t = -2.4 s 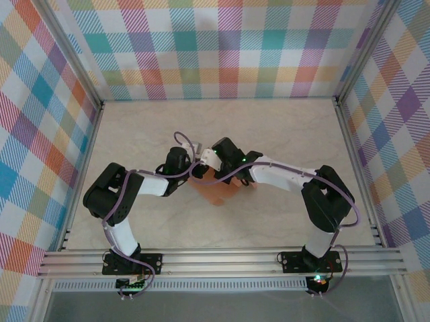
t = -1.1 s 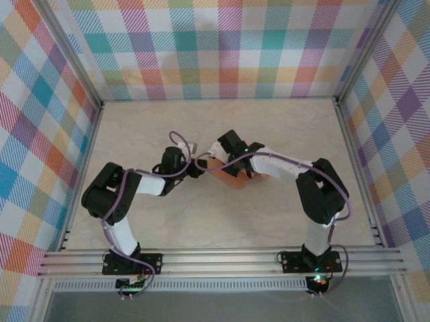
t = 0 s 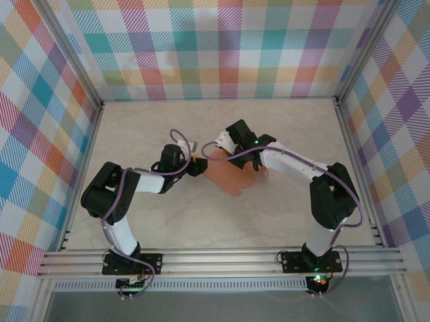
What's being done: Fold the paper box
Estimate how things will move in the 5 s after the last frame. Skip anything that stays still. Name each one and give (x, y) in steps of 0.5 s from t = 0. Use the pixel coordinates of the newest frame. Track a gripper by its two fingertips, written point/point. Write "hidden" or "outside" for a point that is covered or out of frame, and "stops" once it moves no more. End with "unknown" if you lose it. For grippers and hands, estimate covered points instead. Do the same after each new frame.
orange paper box: (233, 170) (232, 170) (233, 170) (238, 167) (240, 164) (240, 164) (240, 164) (239, 160) (235, 171) (230, 174) (227, 174)
robot's left gripper: (196, 157)/(206, 160) (197, 158)/(207, 161) (193, 154)/(203, 156) (192, 154)/(203, 157) (205, 163)/(214, 164) (206, 167)/(216, 169) (205, 168)/(215, 170) (205, 168)/(214, 170) (192, 158)/(202, 159) (173, 150)/(183, 146) (169, 150)/(183, 146)
robot's right gripper: (236, 153)/(236, 153) (236, 151)/(236, 151) (239, 150)/(240, 148) (237, 151)/(246, 138) (256, 133)/(270, 125) (258, 139)/(264, 135) (258, 144)/(264, 141) (261, 143)/(261, 143) (254, 149)/(254, 149) (248, 150)/(248, 150) (238, 147)/(238, 147)

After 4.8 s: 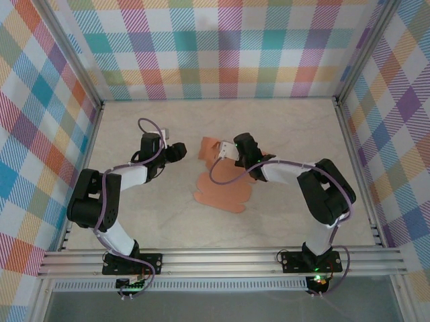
robot's left gripper: (173, 150)/(184, 148) (163, 150)/(176, 144) (163, 150)/(176, 145) (164, 155)/(177, 150) (171, 152)/(183, 149) (190, 151)/(199, 149) (193, 156)/(202, 158) (195, 165)/(205, 168) (203, 161)/(210, 165) (210, 161)/(215, 164) (211, 160)/(216, 161)
robot's right gripper: (241, 147)/(241, 147) (233, 149)/(233, 149) (230, 151)/(230, 151) (230, 153)/(230, 153) (231, 155)/(231, 155) (233, 156)/(233, 156) stops

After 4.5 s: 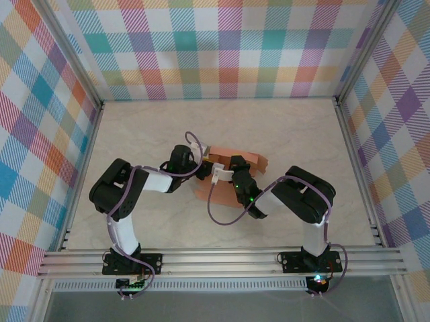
orange paper box: (228, 175) (229, 174) (229, 173) (229, 171) (228, 171) (227, 171) (227, 171) (228, 171) (229, 173) (227, 174) (217, 176)
robot's left gripper: (209, 161)/(214, 164) (211, 160)/(216, 161) (212, 158)/(215, 159) (212, 158)/(216, 159) (213, 157)/(214, 157) (213, 156)/(215, 157) (213, 157)/(215, 157) (213, 157)/(214, 157) (215, 158)/(215, 158) (214, 160)/(215, 160) (219, 158)/(219, 158)
robot's right gripper: (234, 155)/(234, 155) (235, 155)/(235, 155) (234, 155)/(234, 155) (234, 156)/(234, 156) (232, 157)/(232, 157) (232, 156)/(232, 156) (233, 156)/(233, 156) (233, 156)/(233, 156) (233, 156)/(235, 153) (232, 159)/(246, 146) (256, 131)/(277, 126)

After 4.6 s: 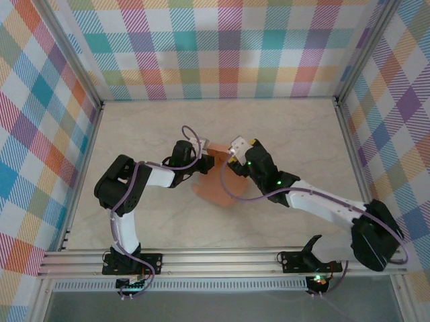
orange paper box: (227, 174) (215, 177) (202, 180) (190, 184) stops
robot's left gripper: (214, 159)/(214, 159) (218, 155)/(218, 155) (196, 158)/(197, 158) (185, 162)/(185, 163) (180, 168)/(180, 168) (178, 169)/(178, 169) (179, 169)/(180, 171) (183, 164)/(185, 170) (186, 162)/(189, 168) (190, 133)/(200, 146) (121, 140)/(147, 134)
robot's right gripper: (233, 157)/(249, 144) (262, 131)/(282, 129) (260, 142)/(278, 144) (251, 153)/(266, 156) (250, 157)/(265, 160) (250, 157)/(264, 160) (250, 158)/(264, 162) (249, 158)/(263, 161) (248, 158)/(262, 162) (246, 158)/(260, 160) (227, 158)/(236, 148)

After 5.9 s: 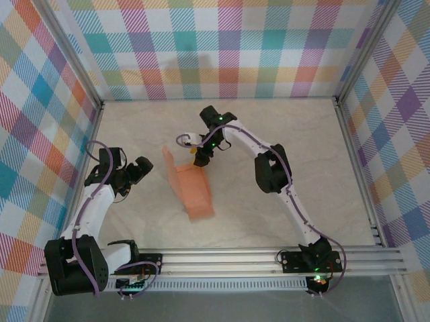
orange paper box: (189, 187) (189, 187) (188, 184) (200, 164) (221, 164) (226, 166) stops
robot's left gripper: (131, 183)/(148, 167) (133, 184)/(149, 168) (133, 182)/(150, 167) (140, 178)/(159, 166) (177, 170)/(198, 177) (217, 186)/(223, 197) (223, 194)/(225, 198) (224, 195)/(224, 195) stops
robot's right gripper: (193, 165)/(191, 154) (191, 167)/(190, 163) (193, 164)/(193, 164) (218, 155)/(218, 154) (250, 174)/(250, 174) (249, 176)/(249, 176) (250, 177)/(250, 177) (250, 176)/(251, 176) (250, 176)/(251, 176) (248, 173)/(249, 173) (250, 175)/(253, 174)

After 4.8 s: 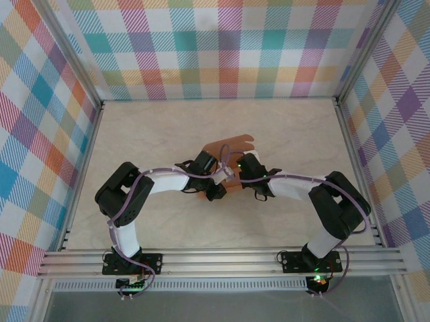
robot's left gripper: (225, 193)/(225, 194) (227, 194)/(227, 194) (226, 192)/(231, 200) (219, 189)/(229, 204) (191, 173)/(210, 183) (162, 178)/(183, 172) (163, 186)/(184, 178) (163, 185)/(185, 178) (165, 185)/(186, 177) (180, 184)/(195, 173) (201, 194)/(207, 182)
robot's right gripper: (249, 174)/(250, 174) (249, 173)/(255, 172) (251, 169)/(259, 169) (253, 167)/(262, 166) (250, 169)/(260, 168) (251, 172)/(256, 170) (251, 170)/(256, 169) (249, 166)/(254, 165) (254, 169)/(254, 169) stops

